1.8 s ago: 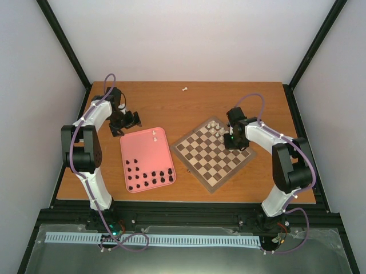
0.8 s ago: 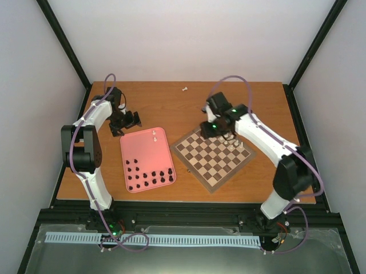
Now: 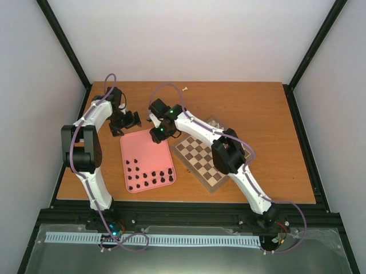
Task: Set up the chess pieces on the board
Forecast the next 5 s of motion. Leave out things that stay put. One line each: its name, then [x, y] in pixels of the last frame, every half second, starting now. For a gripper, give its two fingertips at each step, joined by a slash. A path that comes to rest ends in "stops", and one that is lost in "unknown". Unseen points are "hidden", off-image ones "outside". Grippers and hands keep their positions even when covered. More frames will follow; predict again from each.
robot's right gripper: [154, 141]/[162, 137] [153, 143]/[158, 140] [154, 141]/[158, 138] [155, 140]/[157, 139] [157, 138]/[158, 137] [174, 131]/[175, 131] [227, 148]/[227, 147] [237, 152]/[237, 152] [236, 151]/[237, 151] [236, 151]/[238, 151] [234, 152]/[240, 152]

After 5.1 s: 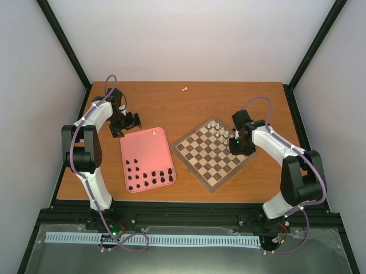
robot's left gripper: [125, 136]/[142, 127] [125, 136]/[142, 127] [125, 136]/[142, 128] [126, 136]/[143, 127] [126, 136]/[143, 127] [127, 136]/[143, 127] [127, 136]/[143, 127] [126, 134]/[143, 125] [136, 101]/[153, 94] [171, 100]/[184, 89] [179, 85]/[189, 75]
robot's right gripper: [234, 152]/[241, 151] [203, 125]/[213, 123] [157, 128]/[165, 125] [153, 134]/[159, 131] [150, 133]/[156, 131] [150, 134]/[155, 132] [152, 133]/[154, 132] [154, 128]/[155, 127] [190, 115]/[192, 115] [217, 131]/[219, 131] [229, 139]/[230, 139]

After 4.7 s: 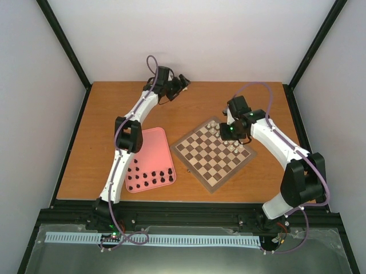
robot's left gripper: [178, 93]/[189, 82] [180, 84]/[190, 75] [181, 86]/[191, 77] [182, 90]/[191, 81] [186, 91]/[194, 82] [186, 93]/[195, 85] [186, 92]/[196, 84] [184, 93]/[194, 85] [183, 96]/[194, 88] [182, 91]/[193, 84] [178, 88]/[189, 81]
robot's right gripper: [223, 136]/[225, 136] [230, 140]/[232, 140] [238, 148]/[240, 149] [241, 153]/[243, 153] [242, 156]/[244, 157] [242, 158]/[244, 158] [242, 156]/[244, 156] [241, 153]/[243, 154] [241, 154]/[243, 155] [241, 157]/[243, 157] [238, 155]/[248, 157]

